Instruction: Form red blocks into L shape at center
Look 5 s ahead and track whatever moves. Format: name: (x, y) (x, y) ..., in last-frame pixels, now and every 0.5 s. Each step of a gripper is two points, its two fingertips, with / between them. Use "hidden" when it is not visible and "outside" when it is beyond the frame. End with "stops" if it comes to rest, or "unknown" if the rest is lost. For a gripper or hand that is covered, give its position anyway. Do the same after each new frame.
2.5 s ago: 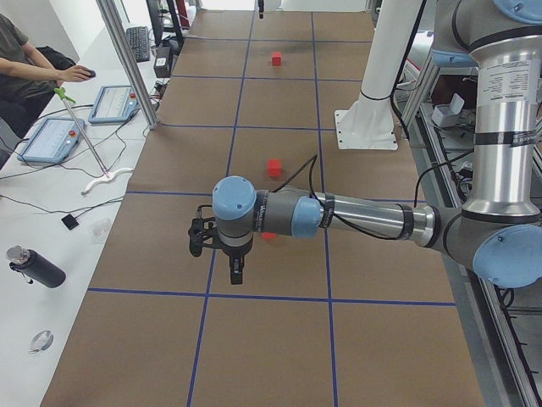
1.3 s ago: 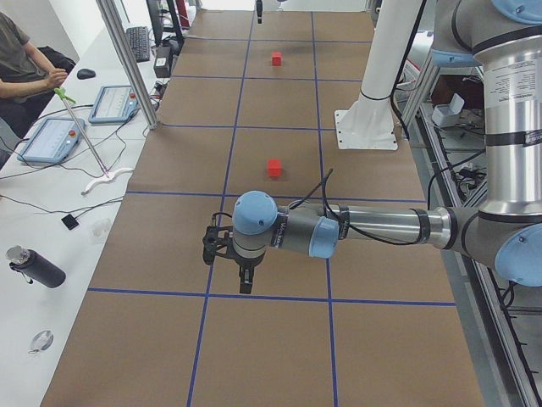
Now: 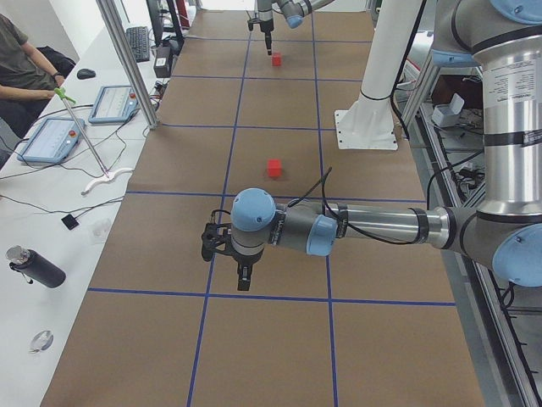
red block: (276, 58) (276, 58) (276, 58) (275, 61) (271, 70) (269, 90) (270, 104) (271, 119) (271, 123) stops
robot's right gripper: (270, 57)/(270, 50) (273, 60)/(273, 53) (276, 63)/(276, 56) (278, 63)/(277, 59) (272, 67)/(272, 63) (270, 99)/(272, 94) (271, 122)/(273, 116) (270, 127)/(273, 121) stops

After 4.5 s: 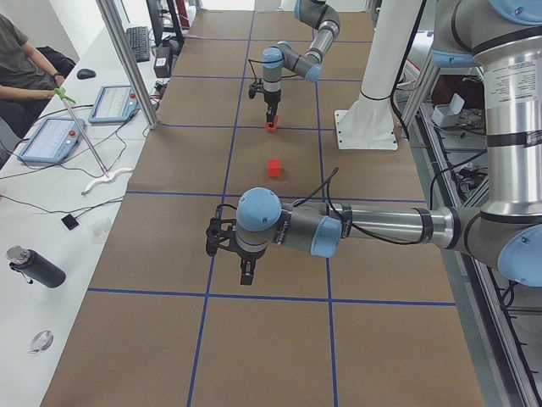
robot's left gripper: (245, 277)/(249, 246) (245, 275)/(249, 244) (244, 274)/(248, 243) (242, 258)/(245, 228) (240, 207)/(241, 180) (260, 171)/(260, 149) (277, 163)/(277, 145) (279, 168)/(279, 153) (277, 172)/(278, 157) (276, 175)/(276, 160) (274, 172)/(274, 161)
robot's right gripper: (271, 128)/(273, 122) (272, 129)/(273, 123) (271, 129)/(273, 121) (268, 124)/(271, 114) (266, 98)/(269, 90) (262, 82)/(264, 74) (260, 77)/(262, 69) stops

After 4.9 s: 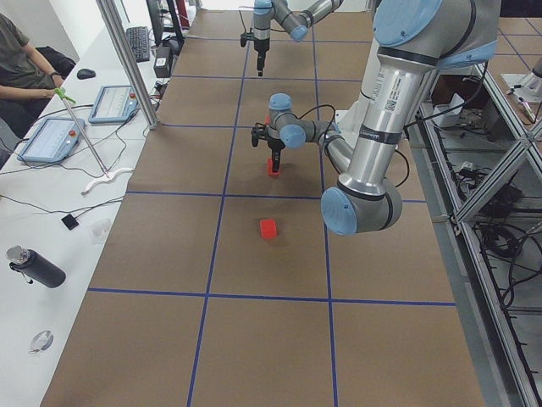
red block: (273, 167) (267, 153) (261, 142) (258, 133) (254, 125) stops
robot's left gripper: (274, 172)/(275, 160) (271, 168)/(271, 159) (258, 144)/(258, 135) (243, 127)/(246, 120) (249, 122)/(252, 116) (251, 124)/(254, 119) (254, 124)/(256, 118) (255, 122)/(257, 116) (254, 122)/(256, 116) (255, 126)/(257, 120) (256, 127)/(257, 120)

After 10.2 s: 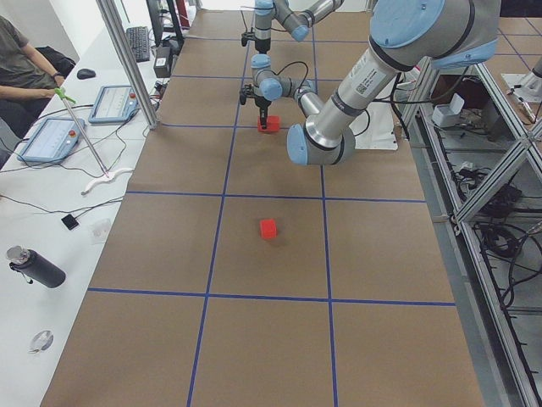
red block: (268, 229) (268, 229) (268, 229) (268, 229) (268, 229) (268, 229) (268, 229) (268, 229) (268, 229) (268, 228) (264, 203)
robot's left gripper: (264, 129)/(265, 122) (264, 128)/(266, 116) (262, 118)/(264, 105) (262, 142)/(264, 126) (259, 192)/(265, 173) (261, 221)/(262, 199) (261, 233)/(259, 211) (263, 234)/(261, 213) (264, 237)/(262, 216) (265, 237)/(264, 221) (264, 223)/(263, 211)

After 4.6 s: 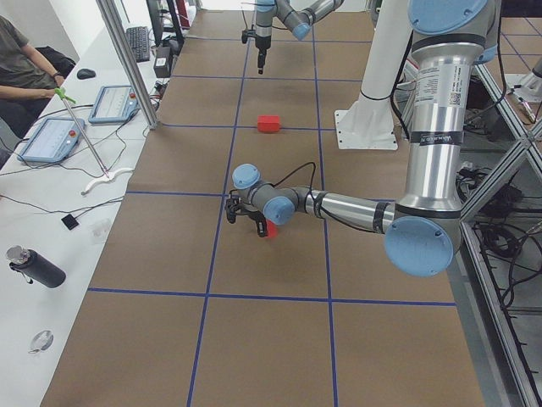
red block: (268, 228) (263, 198) (257, 168) (256, 153) (255, 137) (254, 122) (256, 125) (256, 127) (253, 130) (258, 131) (262, 132)
robot's left gripper: (265, 236)/(264, 222) (262, 218)/(262, 206) (257, 172)/(252, 163) (261, 137)/(252, 131) (258, 127)/(248, 123) (259, 128)/(249, 124) (261, 132)/(252, 128) (261, 133)/(251, 129) (259, 135)/(249, 133) (266, 136)/(255, 135) (268, 136)/(257, 136)

